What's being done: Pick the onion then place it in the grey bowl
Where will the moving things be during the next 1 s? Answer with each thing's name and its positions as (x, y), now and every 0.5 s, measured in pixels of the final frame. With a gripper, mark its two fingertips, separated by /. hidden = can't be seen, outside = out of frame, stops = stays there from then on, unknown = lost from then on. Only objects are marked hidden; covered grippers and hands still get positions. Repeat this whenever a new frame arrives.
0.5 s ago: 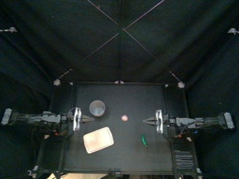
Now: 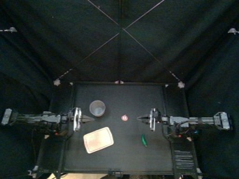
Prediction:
right gripper: (137, 119)/(137, 118) (130, 121)/(130, 112) (124, 122)/(124, 114)

